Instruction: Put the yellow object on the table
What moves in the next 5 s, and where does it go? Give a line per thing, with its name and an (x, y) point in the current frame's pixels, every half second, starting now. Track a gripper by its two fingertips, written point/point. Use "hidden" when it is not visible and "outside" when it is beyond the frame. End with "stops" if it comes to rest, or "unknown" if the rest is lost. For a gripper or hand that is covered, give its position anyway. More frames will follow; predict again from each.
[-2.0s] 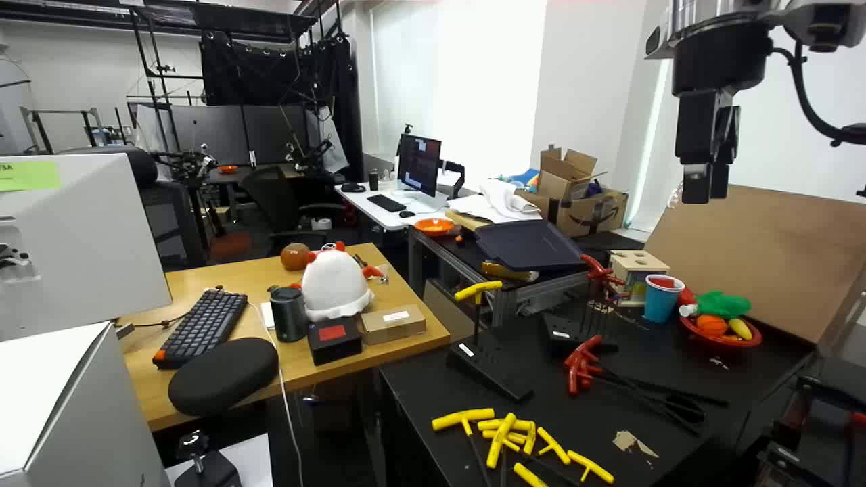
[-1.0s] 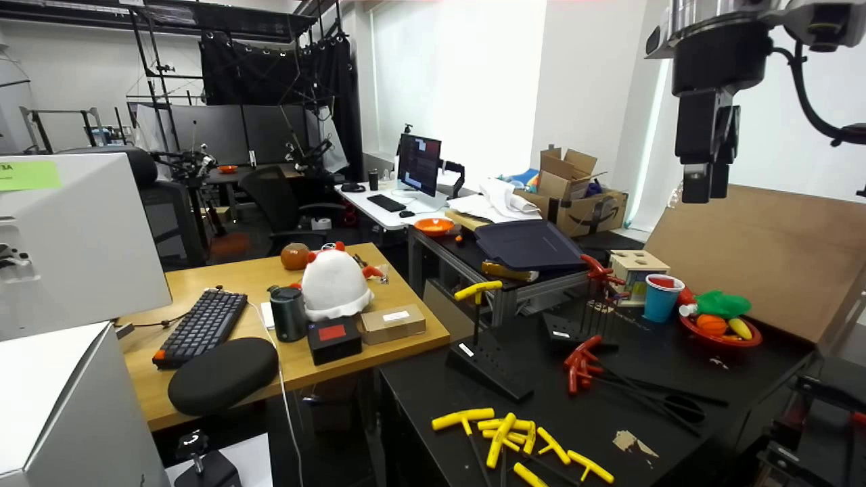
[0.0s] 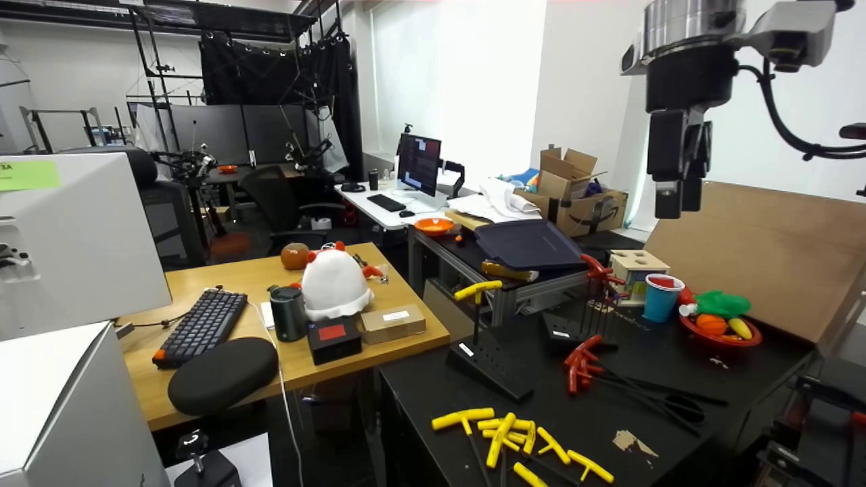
gripper: (683, 211)/(665, 218) (603, 231)/(575, 237) (554, 241)/(516, 244) (518, 246)/(476, 247) (493, 255)/(449, 254) (483, 265)/(439, 263) (482, 276)/(441, 272) (481, 289)/(443, 280) (477, 287)/(443, 275) (481, 287)/(449, 274) (487, 288)/(458, 274)

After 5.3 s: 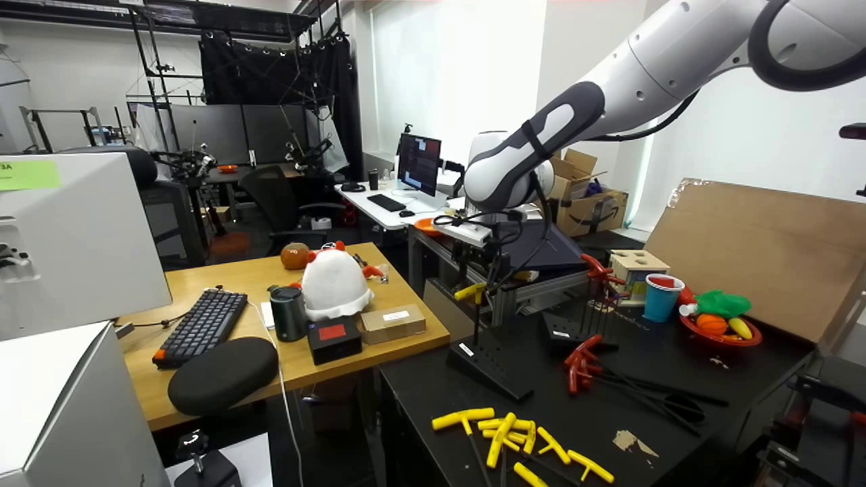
gripper: (491, 293)/(463, 279) (495, 297)/(468, 283) (487, 299)/(461, 283) (488, 299)/(463, 282) (495, 296)/(471, 280) (495, 298)/(473, 282) (494, 299)/(472, 284) (486, 298)/(478, 292) (484, 297)/(478, 293) (480, 298)/(474, 294) (477, 292)/(471, 288)

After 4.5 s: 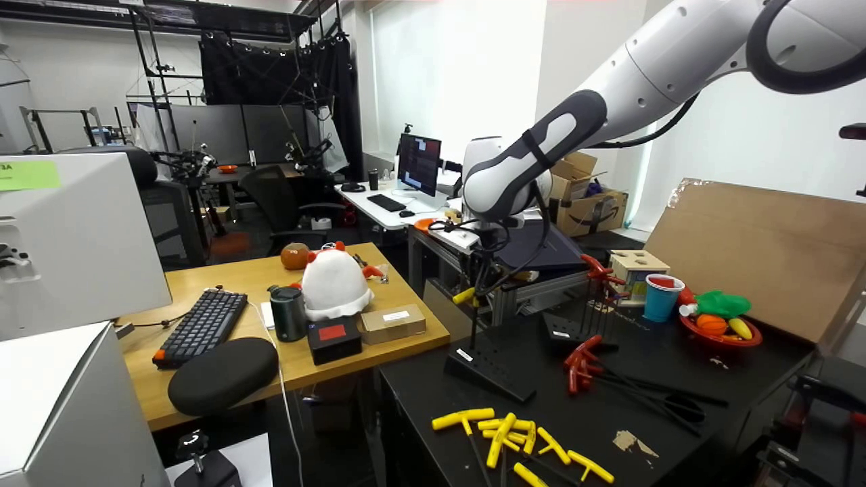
yellow T-handle hex key: (475, 308) (472, 304) (472, 300) (476, 298) (490, 304) (511, 322) (539, 339) (562, 356) (564, 371) (551, 382) (549, 396)
gripper: (479, 297)/(474, 293) (477, 291)/(471, 287) (477, 288)/(470, 284) (481, 284)/(474, 281) (494, 287)/(485, 284) (515, 305)/(505, 304) (544, 319)/(533, 319) (565, 340)/(554, 343) (564, 350)/(553, 355) (546, 364)/(537, 370) (545, 379)/(536, 387)

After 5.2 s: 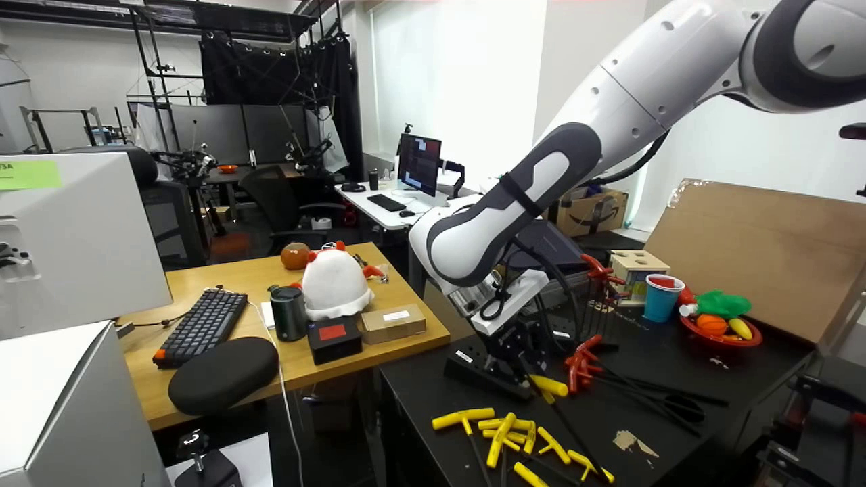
yellow T-handle hex key: (548, 402) (543, 409) (533, 411) (529, 415) (521, 420) (506, 441) (502, 471) stops
gripper: (545, 385)/(537, 393) (542, 397)/(536, 406) (529, 397)/(524, 406) (526, 401)/(521, 410) (520, 402)/(515, 414) (511, 382)/(498, 413) (504, 371)/(488, 404) (490, 348)/(468, 375) (489, 316)/(461, 336) (513, 308)/(485, 325) (533, 313)/(504, 329)

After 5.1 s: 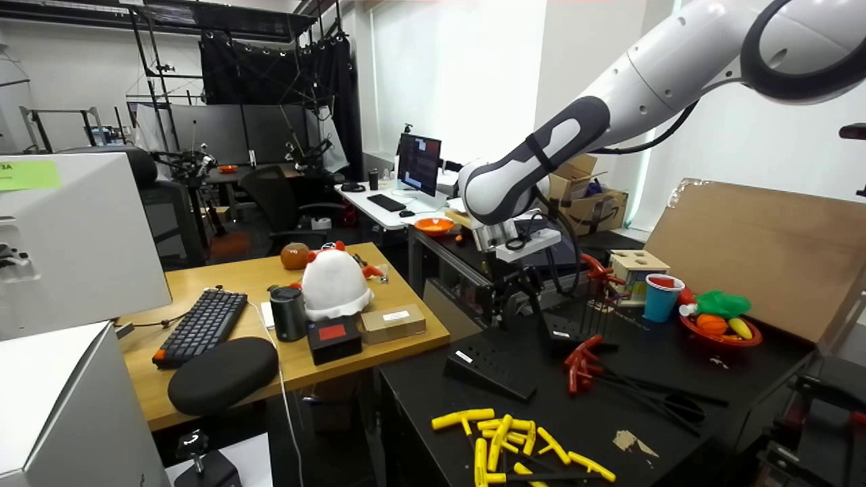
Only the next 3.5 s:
gripper: (535, 314)/(506, 330) (557, 320)/(525, 332) (588, 324)/(556, 335) (628, 326)/(596, 336) (631, 289)/(598, 297) (637, 263)/(601, 267) (643, 239)/(606, 239) (645, 218)/(607, 215)

